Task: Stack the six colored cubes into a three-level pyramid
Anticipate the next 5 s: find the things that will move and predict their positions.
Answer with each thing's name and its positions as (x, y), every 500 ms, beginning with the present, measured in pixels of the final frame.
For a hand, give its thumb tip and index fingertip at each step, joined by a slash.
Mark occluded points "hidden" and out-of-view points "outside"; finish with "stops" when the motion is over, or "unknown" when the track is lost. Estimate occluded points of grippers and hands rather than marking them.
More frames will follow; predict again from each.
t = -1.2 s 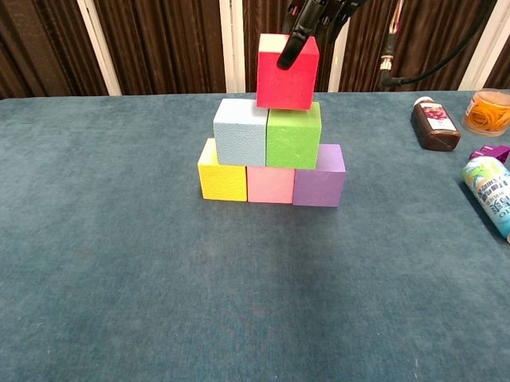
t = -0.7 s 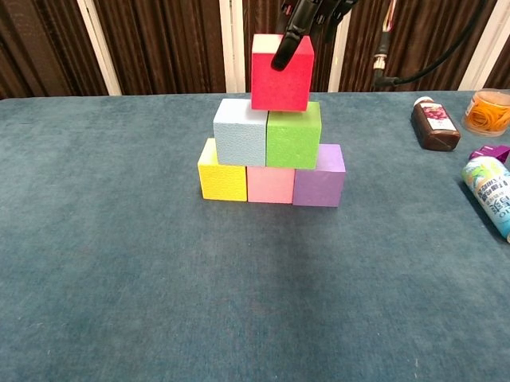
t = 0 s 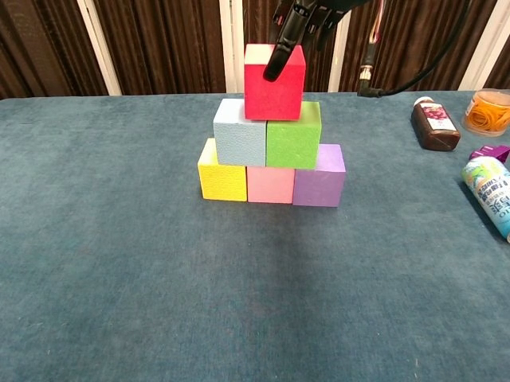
red foam cube: (274, 82) (272, 84) (270, 86) (268, 85) stops
black five-fingered robot hand: (269, 77)/(273, 60) (267, 79)/(271, 62) (265, 81)/(269, 64) (263, 80)/(267, 63) (262, 80)/(266, 63) stops

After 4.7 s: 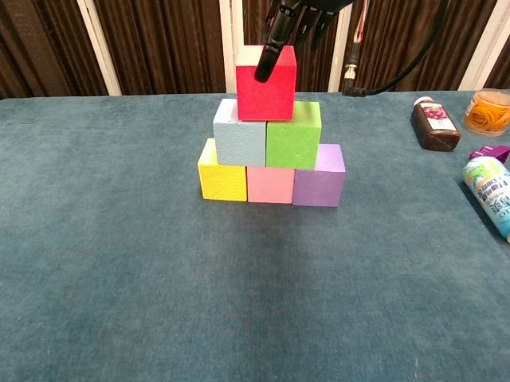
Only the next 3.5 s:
black five-fingered robot hand: (261, 79)/(265, 61) (258, 80)/(262, 61) (260, 81)/(262, 59) (257, 86)/(260, 51) (248, 72)/(255, 29) (288, 17)/(293, 0) outside outside

